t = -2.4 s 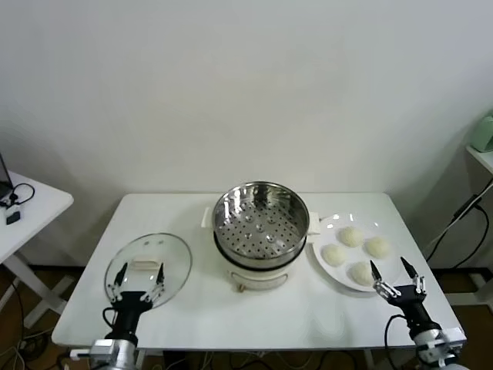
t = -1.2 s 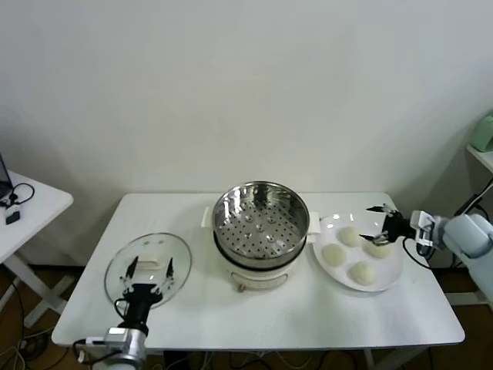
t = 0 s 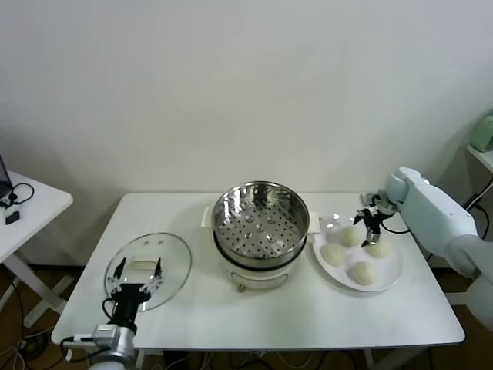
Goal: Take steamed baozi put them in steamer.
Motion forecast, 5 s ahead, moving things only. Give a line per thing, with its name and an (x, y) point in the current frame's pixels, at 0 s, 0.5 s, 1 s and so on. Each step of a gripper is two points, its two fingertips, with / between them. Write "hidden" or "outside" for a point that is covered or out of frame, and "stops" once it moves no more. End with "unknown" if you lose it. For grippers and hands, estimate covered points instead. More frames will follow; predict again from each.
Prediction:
white baozi: (351, 236) (350, 236) (350, 233) (353, 217) (333, 209) (298, 205) (263, 200) (263, 203) (262, 206) stops
robot's left gripper: (124, 260)/(157, 260) (123, 262)/(156, 262) (122, 263)/(155, 263) (119, 265)/(152, 264) (121, 266)/(155, 265) (122, 266)/(156, 265) (112, 270)/(146, 270) (112, 271)/(146, 270) (111, 271)/(145, 271) (115, 269)/(149, 268) (118, 269)/(152, 268)
robot's right gripper: (352, 225)/(358, 248) (348, 226)/(354, 248) (348, 229)/(352, 247) (349, 215)/(356, 233) (327, 175)/(343, 190) (275, 184)/(297, 192) (252, 203)/(273, 207) (247, 212)/(272, 216) (248, 208)/(274, 210) (276, 190)/(303, 200) (329, 194)/(345, 219)

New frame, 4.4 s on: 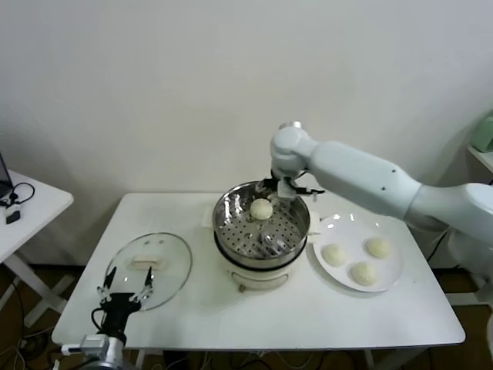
white baozi: (334, 254) (334, 254) (334, 254) (334, 254) (334, 254) (333, 254) (335, 242) (319, 211) (295, 182) (274, 197) (254, 212)
robot's left gripper: (114, 270)/(148, 269) (118, 269)/(152, 268) (116, 268)/(150, 267) (115, 271)/(149, 270) (115, 272)/(149, 270) (114, 273)/(148, 271) (113, 272)/(147, 271) (116, 270)/(150, 268) (124, 267)/(157, 266) (118, 268)/(152, 266) (115, 269)/(149, 267)
robot's right gripper: (266, 195)/(295, 200) (321, 189)/(339, 213) (340, 218)/(350, 243) (336, 240)/(344, 264) (332, 244)/(338, 268) (329, 246)/(334, 267) (332, 238)/(336, 258) (325, 191)/(328, 211) (281, 173)/(284, 193) (239, 201)/(242, 221) (233, 214)/(236, 234)

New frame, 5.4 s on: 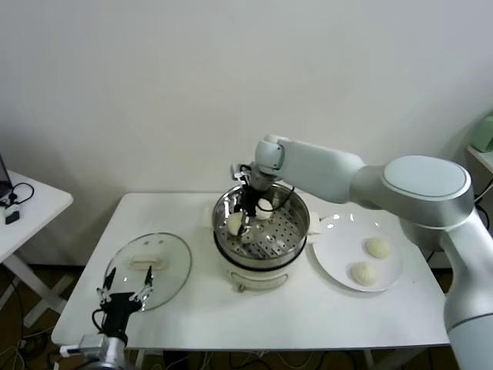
white baozi: (364, 273) (364, 273) (364, 273) (364, 273) (364, 273) (364, 273) (364, 273) (364, 273) (357, 254) (350, 229) (318, 207)
robot's right gripper: (234, 218)/(238, 238) (235, 217)/(240, 241) (242, 211)/(249, 235) (302, 205)/(315, 231) (355, 234)/(368, 261) (366, 258)/(379, 286) (363, 261)/(375, 288) (359, 263)/(370, 289) (359, 263)/(368, 284) (350, 233)/(365, 253) (307, 201)/(332, 210)

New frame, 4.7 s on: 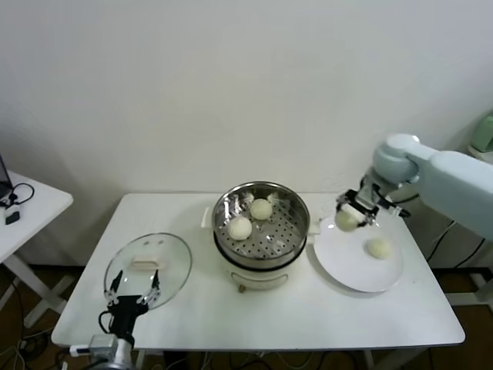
white baozi: (347, 220) (301, 208) (269, 234) (262, 246) stops
robot's left gripper: (121, 273)/(154, 272) (122, 273)/(156, 272) (122, 274)/(156, 273) (125, 274)/(158, 273) (128, 274)/(162, 273) (130, 274)/(163, 273) (132, 274)/(165, 272) (126, 270)/(159, 268) (125, 268)/(160, 267) (122, 266)/(157, 265) (119, 268)/(154, 265)
robot's right gripper: (335, 214)/(356, 229) (285, 205)/(312, 210) (252, 240)/(278, 240) (249, 249)/(274, 247) (252, 250)/(276, 249) (249, 253)/(279, 251) (249, 240)/(280, 238) (293, 203)/(320, 220) (360, 203)/(376, 228) (379, 221)/(394, 245) (379, 234)/(392, 257)

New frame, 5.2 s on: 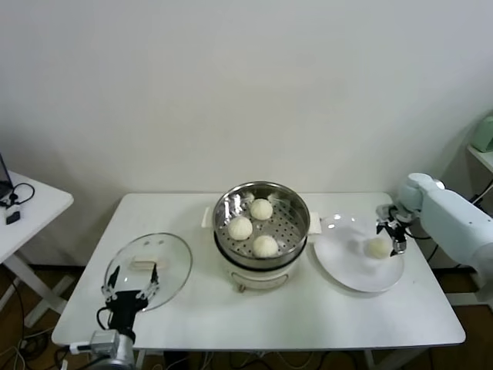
white baozi: (377, 247) (377, 247) (378, 246) (375, 235) (346, 198) (321, 191) (303, 206) (286, 221) stops
robot's right gripper: (377, 234)/(390, 258) (375, 238)/(387, 261) (374, 238)/(383, 259) (374, 231)/(382, 250) (345, 190)/(353, 209) (306, 181)/(312, 201) (283, 205)/(288, 225) (284, 214)/(288, 234) (284, 213)/(288, 234) (281, 207)/(287, 230) (282, 197)/(286, 222)

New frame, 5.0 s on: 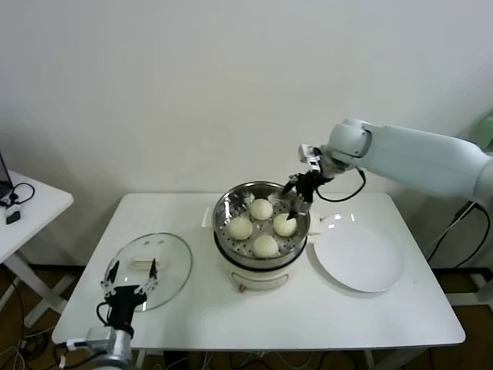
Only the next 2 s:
robot's left gripper: (116, 264)/(151, 261) (126, 257)/(160, 255) (129, 256)/(163, 255) (126, 257)/(160, 256) (121, 260)/(155, 259)
robot's right gripper: (282, 197)/(286, 222) (292, 181)/(288, 208) (313, 171)/(297, 195) (345, 194)/(319, 210) (368, 246)/(338, 252)

